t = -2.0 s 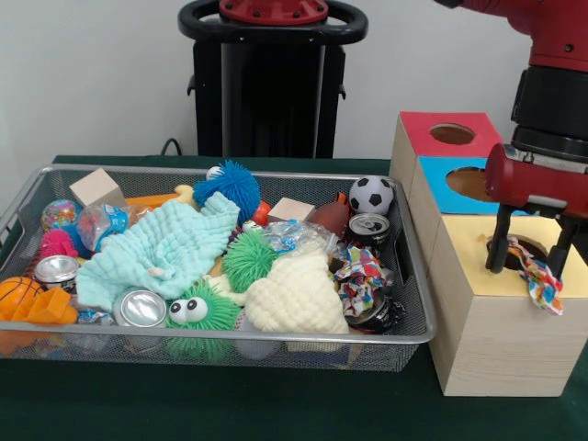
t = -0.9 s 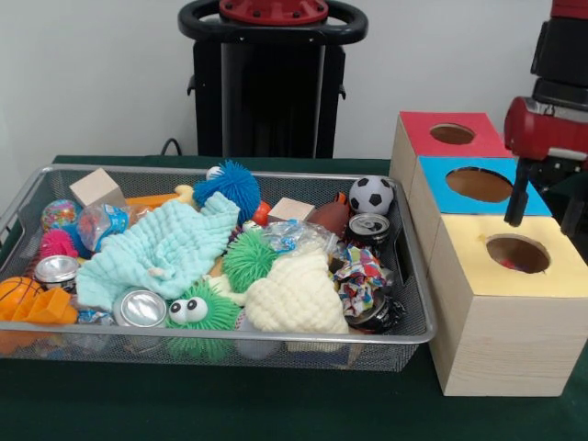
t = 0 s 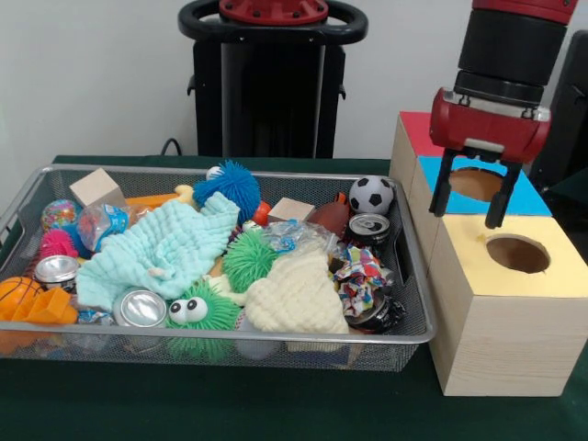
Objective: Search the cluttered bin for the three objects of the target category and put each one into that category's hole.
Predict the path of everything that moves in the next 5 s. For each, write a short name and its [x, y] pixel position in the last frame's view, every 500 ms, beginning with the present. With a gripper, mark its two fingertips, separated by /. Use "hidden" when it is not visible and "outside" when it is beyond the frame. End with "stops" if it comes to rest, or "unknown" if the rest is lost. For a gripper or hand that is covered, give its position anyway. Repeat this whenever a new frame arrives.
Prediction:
crumpled multicolored paper: [359, 279] [359, 279] [359, 279] [359, 279] [359, 279] [366, 281] [367, 281] [368, 279] [373, 282] [375, 289] [376, 292]
gripper: [480, 220]/[439, 212] [463, 217]/[424, 210] [394, 187]/[357, 181] [343, 217]/[310, 210] [355, 233]/[323, 226] [359, 263]/[327, 257] [365, 271]/[334, 266] [373, 270]/[341, 264] [388, 269]/[355, 264] [394, 275]/[360, 270] [395, 277]/[361, 272]

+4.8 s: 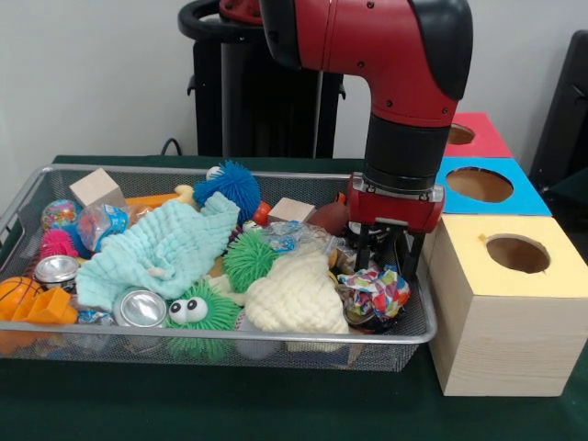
crumpled multicolored paper: [376, 292] [376, 292] [373, 296] [380, 297] [408, 266] [419, 239] [418, 218] [395, 205] [382, 186] [412, 169] [464, 167]
gripper: [395, 277]/[361, 272] [396, 277]/[361, 272] [379, 276]/[379, 276] [382, 280]/[382, 280] [416, 253]/[416, 253] [426, 210]/[426, 210] [430, 199]/[430, 199] [404, 183]/[404, 183] [389, 164]/[389, 164] [418, 145]/[418, 145] [468, 143]/[468, 143]

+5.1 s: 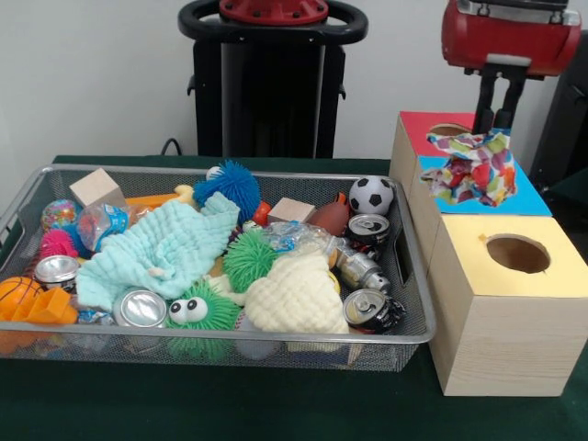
crumpled multicolored paper: [475, 167] [491, 179] [500, 189] [534, 198] [557, 207] [560, 209] [555, 210] [530, 221] [509, 230] [486, 235] [470, 238]
gripper: [481, 145]/[481, 145] [499, 157]/[499, 157] [504, 166]/[504, 166] [538, 175]/[538, 175] [571, 183]/[571, 183] [573, 186]/[573, 186] [568, 187]/[568, 187] [546, 197]/[546, 197] [520, 206]/[520, 206] [496, 215]/[496, 215] [478, 218]/[478, 218]

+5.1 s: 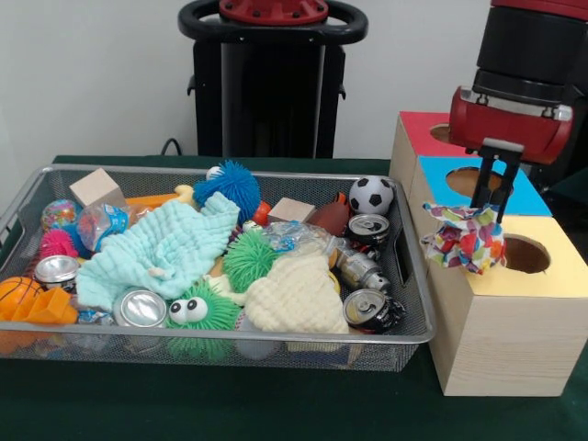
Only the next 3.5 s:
crumpled multicolored paper: [468, 238] [492, 233] [512, 232] [509, 258] [510, 259] [513, 253] [520, 243] [524, 240]
gripper: [477, 217]/[477, 217] [498, 213]/[498, 213] [518, 210]/[518, 210] [505, 246]/[505, 246] [501, 262]/[501, 262] [507, 265]/[507, 265] [506, 273]/[506, 273] [504, 267]/[504, 267]

